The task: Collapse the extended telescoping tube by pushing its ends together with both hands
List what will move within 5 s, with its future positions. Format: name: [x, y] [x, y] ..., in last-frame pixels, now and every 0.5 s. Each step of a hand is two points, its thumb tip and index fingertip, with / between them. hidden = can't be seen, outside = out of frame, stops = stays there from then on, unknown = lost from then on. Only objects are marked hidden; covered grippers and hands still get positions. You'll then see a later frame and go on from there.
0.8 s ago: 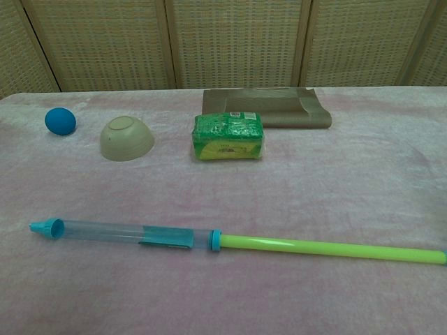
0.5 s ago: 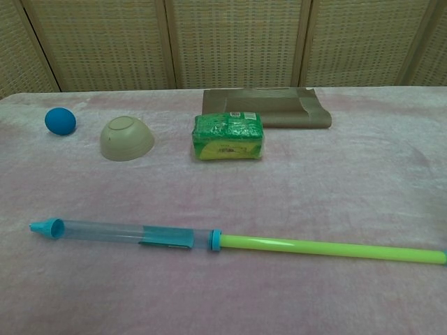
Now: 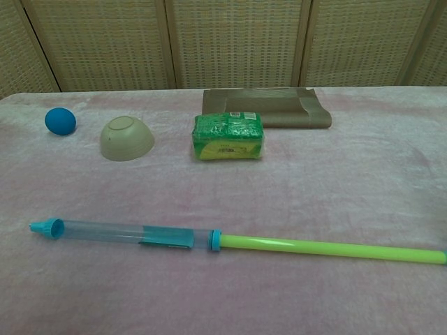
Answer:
green and blue telescoping water-squirter tube: [256, 244] [256, 244] [256, 244] [256, 242] [256, 241] [251, 239] [220, 221] [225, 157] [231, 137] [227, 136] [232, 138]
right robot hand: outside outside [432, 258]/[423, 235] [440, 261]/[431, 239] [444, 261]/[437, 245] [441, 255]/[436, 242] [418, 191]/[411, 178] [405, 111]/[400, 97] [400, 92]/[396, 78] [395, 93]/[390, 80] [399, 97]/[395, 83]

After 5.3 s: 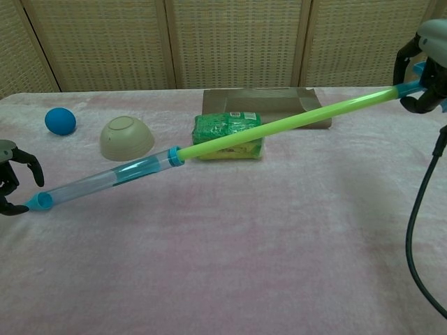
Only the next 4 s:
green and blue telescoping water-squirter tube: [235, 140] [240, 141] [243, 149] [238, 135] [229, 129] [219, 137] [215, 147] [222, 170] [242, 218]
left robot hand: [27, 209]/[41, 185] [40, 210]/[53, 188] [49, 209]/[60, 195] [49, 190]/[61, 176] [60, 164]/[73, 151] [75, 153]/[88, 139] [80, 159]/[93, 143] [63, 170]/[80, 136] [19, 187]/[46, 113]
right robot hand: [402, 100]/[397, 86] [408, 103]/[404, 89] [409, 107]/[406, 94] [402, 101]/[397, 87] [376, 114]/[371, 98] [343, 140]/[339, 124] [328, 152]/[325, 137] [354, 167]/[343, 134] [422, 194]/[391, 120]

